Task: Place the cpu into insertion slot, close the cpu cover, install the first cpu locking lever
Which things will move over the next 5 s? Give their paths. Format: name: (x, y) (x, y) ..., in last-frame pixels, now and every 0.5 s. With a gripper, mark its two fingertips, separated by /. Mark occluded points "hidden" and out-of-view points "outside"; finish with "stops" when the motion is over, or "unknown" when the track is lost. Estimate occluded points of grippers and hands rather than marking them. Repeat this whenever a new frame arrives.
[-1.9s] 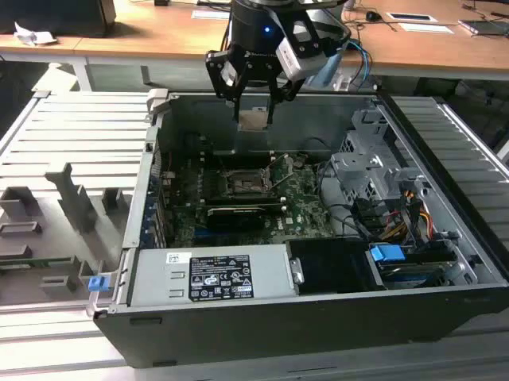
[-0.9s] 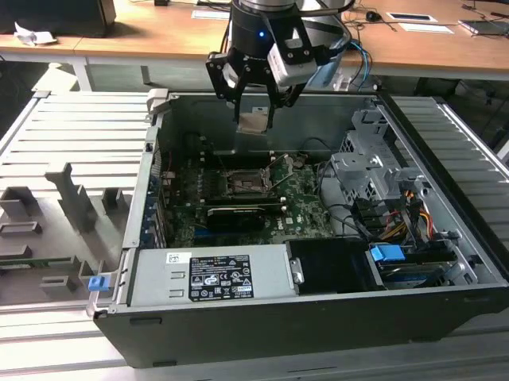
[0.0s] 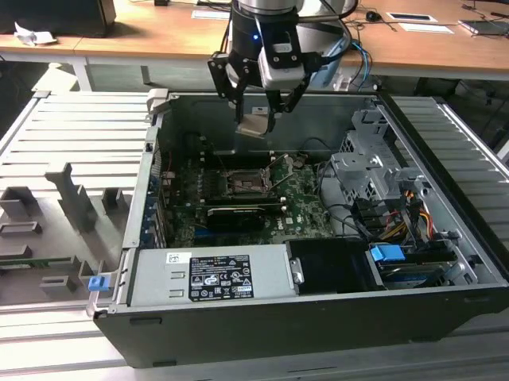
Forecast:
square silver CPU chip: (253, 126) (253, 130) (253, 133) (252, 135) (252, 137) (252, 139) (252, 140) (252, 141) stops
gripper: (268, 132)/(241, 126) (268, 138)/(242, 130) (268, 140)/(242, 132) (267, 142)/(242, 134) (267, 144)/(242, 136) (266, 146)/(241, 138) (266, 147)/(242, 139) (266, 148)/(242, 140) (266, 149)/(242, 140) stops

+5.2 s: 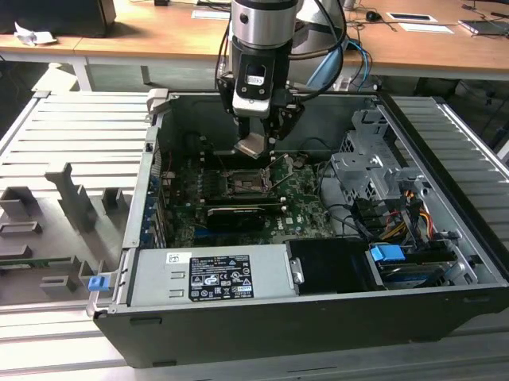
square silver CPU chip: (252, 145) (252, 147) (252, 149) (252, 152) (252, 154) (251, 156) (250, 157) (249, 159) (248, 163) (248, 166) (247, 168)
gripper: (266, 154)/(245, 142) (266, 157)/(247, 144) (266, 159)/(248, 145) (266, 161)/(249, 147) (265, 165)/(249, 151) (263, 169)/(249, 154) (261, 170)/(247, 155) (261, 172)/(247, 156) (260, 175)/(248, 159) (259, 176)/(247, 160) (257, 180)/(248, 163)

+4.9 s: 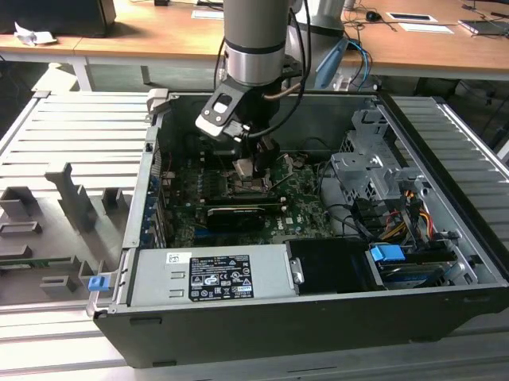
square silver CPU chip: (247, 167) (247, 169) (247, 170) (247, 171) (247, 173) (247, 175) (247, 176) (247, 178) stops
gripper: (257, 180)/(248, 163) (256, 182)/(248, 164) (256, 183)/(249, 165) (255, 184)/(248, 166) (253, 188)/(248, 171) (252, 188)/(248, 171) (251, 189)/(248, 172) (251, 190)/(249, 173) (250, 191)/(248, 174) stops

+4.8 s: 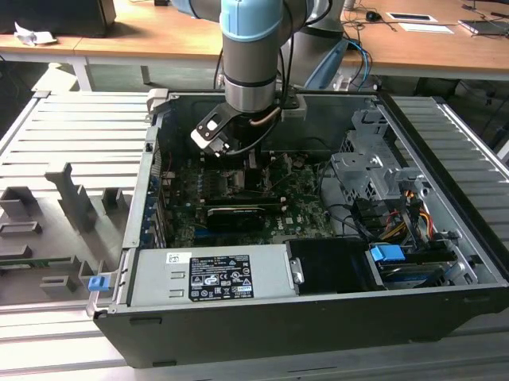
gripper: (250, 193)/(248, 176) (250, 194)/(248, 177) (249, 193)/(248, 177) (249, 194)/(248, 177) (250, 195)/(247, 176) (250, 193)/(247, 174) (249, 187)/(248, 178) (249, 182)/(249, 182) stops

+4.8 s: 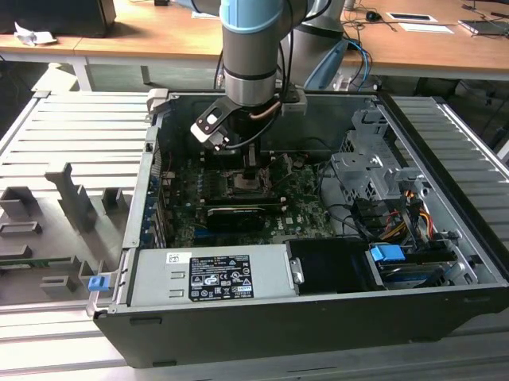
gripper: (249, 180)/(249, 180) (249, 180)/(249, 180) (249, 179)/(249, 179) (249, 179)/(249, 179) (249, 178)/(249, 178) (249, 178)/(249, 178) (250, 177)/(250, 177) (252, 177)/(252, 176) (252, 175)/(252, 174) (253, 172)/(253, 172) (253, 169)/(253, 169)

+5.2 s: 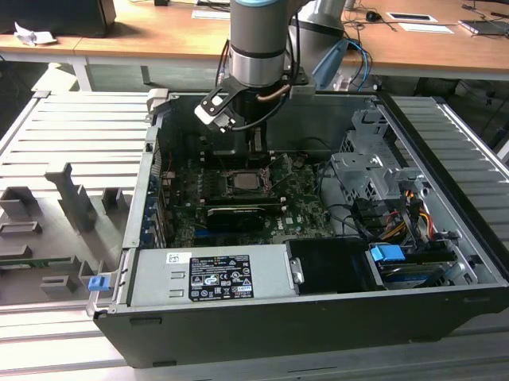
gripper: (253, 169)/(253, 168) (253, 168)/(253, 168) (255, 165)/(255, 165) (256, 160)/(256, 160) (258, 160)/(258, 159) (261, 159)/(261, 159) (262, 157)/(262, 156) (262, 154)/(262, 154) stops

